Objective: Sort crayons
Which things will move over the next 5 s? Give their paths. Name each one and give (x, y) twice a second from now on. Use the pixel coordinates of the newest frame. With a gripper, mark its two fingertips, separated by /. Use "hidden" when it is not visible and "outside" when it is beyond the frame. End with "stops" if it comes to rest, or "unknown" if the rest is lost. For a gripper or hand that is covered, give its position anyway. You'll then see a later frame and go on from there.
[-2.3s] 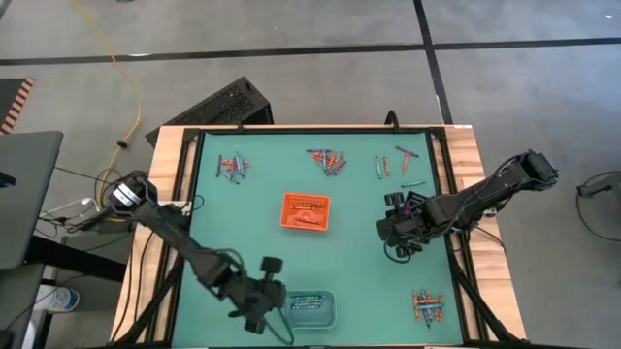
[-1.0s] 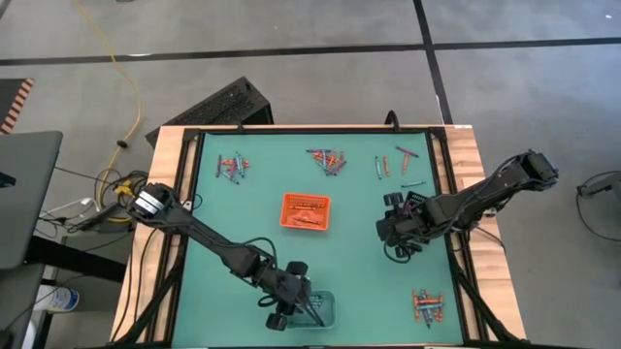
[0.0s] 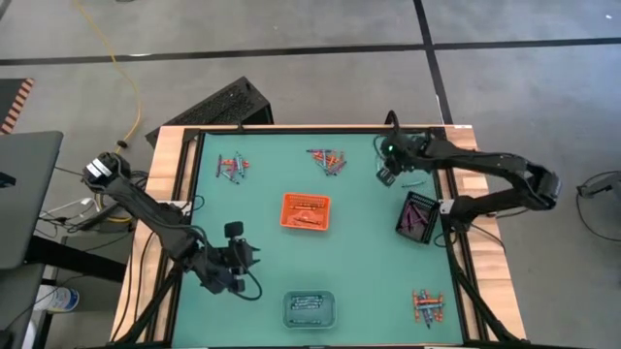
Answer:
orange crayon: hidden hidden hidden hidden hidden hidden (362, 178) (335, 190) (310, 198) (304, 207) (304, 208)
robot's right gripper: (387, 163)/(392, 158) (383, 162)/(388, 158) (382, 163)/(387, 159) (388, 165)/(392, 161) (391, 168)/(391, 168) (395, 169)/(395, 169) (371, 176)/(371, 176) (326, 192)/(326, 192) (308, 199)/(308, 199) (304, 209)/(304, 209) (306, 210)/(306, 210)

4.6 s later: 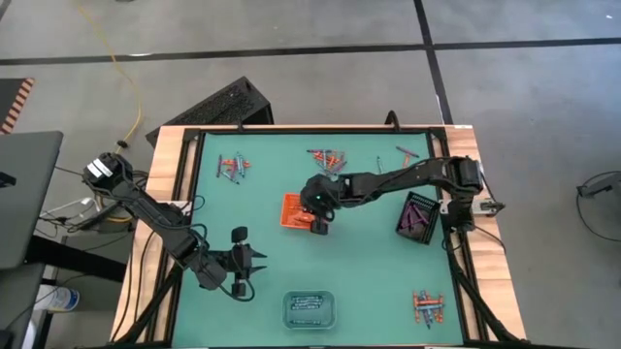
robot's left gripper: (267, 258)/(267, 266) (267, 258)/(267, 266) (267, 258)/(267, 266) (267, 258)/(267, 266) (267, 258)/(266, 266) (272, 248)/(271, 256) (278, 242)/(277, 250) (279, 242)/(278, 249) (279, 243)/(278, 250) stops
robot's right gripper: (305, 210)/(305, 210) (306, 210)/(306, 210) (307, 211)/(307, 208) (306, 212)/(307, 208) (323, 209)/(323, 205) (373, 236)/(373, 232) (380, 205)/(382, 201) (372, 168)/(374, 165) (378, 161)/(381, 160) (379, 165)/(381, 163) (378, 170)/(379, 169)

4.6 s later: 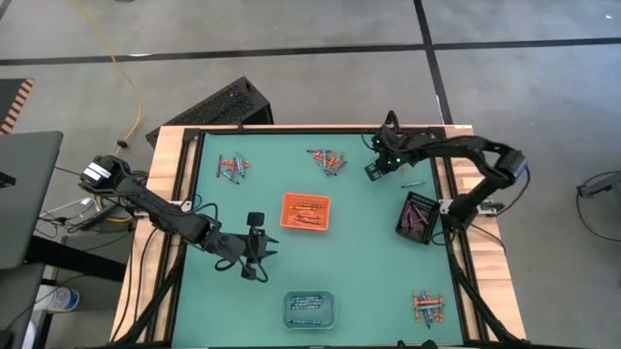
blue crayon: hidden hidden (361, 185) (337, 238) (316, 283) (312, 295) (308, 306) (308, 311) (309, 315) stops
robot's left gripper: (279, 243)/(278, 251) (279, 247)/(277, 255) (279, 248)/(277, 256) (278, 248)/(277, 256) (278, 249)/(277, 257) (270, 238)/(270, 245) (255, 212)/(255, 219) (258, 212)/(258, 219) (264, 216)/(264, 223) (269, 219)/(268, 227) (269, 219)/(268, 227)
robot's right gripper: (378, 169)/(381, 167) (378, 170)/(378, 170) (367, 181)/(367, 181) (332, 249)/(332, 249) (312, 298)/(312, 298) (309, 307)/(309, 306) (309, 308)/(308, 305) (311, 307)/(308, 301) (333, 279)/(332, 272) (367, 263)/(367, 257) (378, 200)/(380, 194)

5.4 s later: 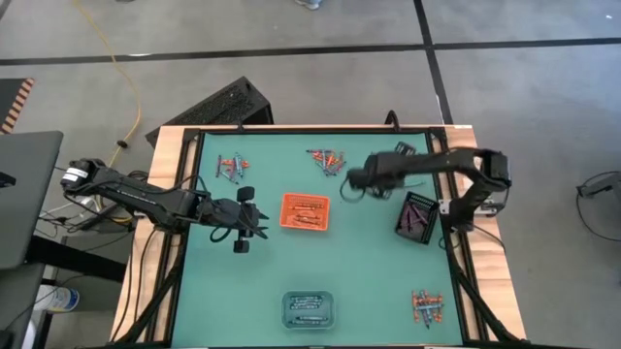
orange crayon: hidden (405, 164) (405, 164) (405, 164) (405, 164) (404, 164) hidden hidden hidden hidden (304, 207)
robot's right gripper: (398, 166)/(400, 162) (407, 156)/(412, 153) (400, 160)/(405, 158) (400, 157)/(407, 155) (401, 161)/(408, 160) (400, 164)/(406, 164) (398, 168)/(403, 167) (397, 168)/(397, 168) (377, 169)/(377, 169) (323, 195)/(323, 195) (309, 209)/(309, 209)

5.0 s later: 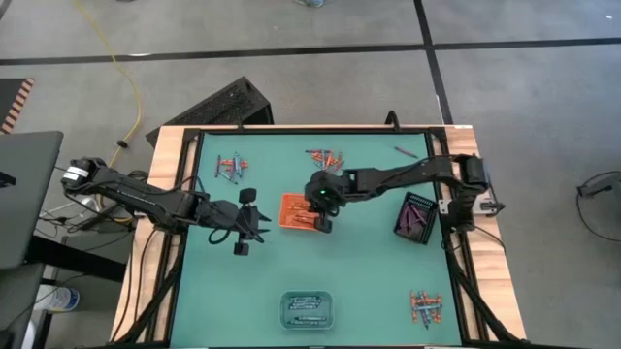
purple crayon: (407, 152) (407, 152) hidden hidden hidden (407, 152) (407, 152) (404, 153) (398, 156) (393, 165) (392, 188)
robot's right gripper: (309, 209)/(309, 209) (307, 211)/(308, 206) (341, 188)/(343, 178) (388, 163)/(392, 155) (404, 162)/(409, 157) (399, 153)/(404, 149) (398, 152)/(403, 148) (401, 156)/(404, 153) (393, 151)/(393, 151) (385, 155)/(386, 155) (387, 182)/(387, 182)

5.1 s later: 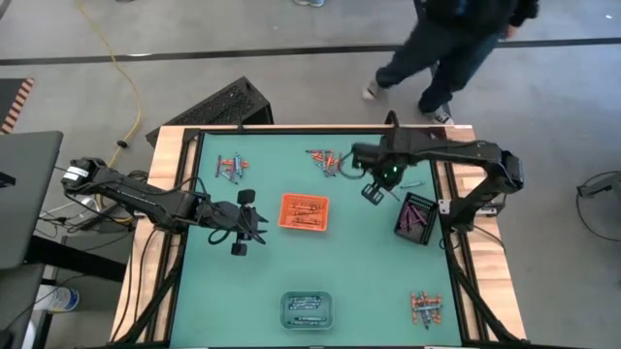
purple crayon: (392, 194) hidden hidden (413, 217) stops
robot's left gripper: (268, 223)/(267, 230) (268, 224)/(267, 231) (269, 228)/(267, 236) (261, 242)/(257, 249) stops
robot's right gripper: (386, 186)/(386, 186) (398, 210)/(398, 210) (413, 209)/(413, 209) (411, 211)/(415, 210) (405, 210)/(415, 207) (397, 192)/(406, 188) (392, 184)/(399, 177) (403, 185)/(405, 177) (403, 186)/(405, 179) (408, 190)/(409, 183) (410, 187)/(410, 187)

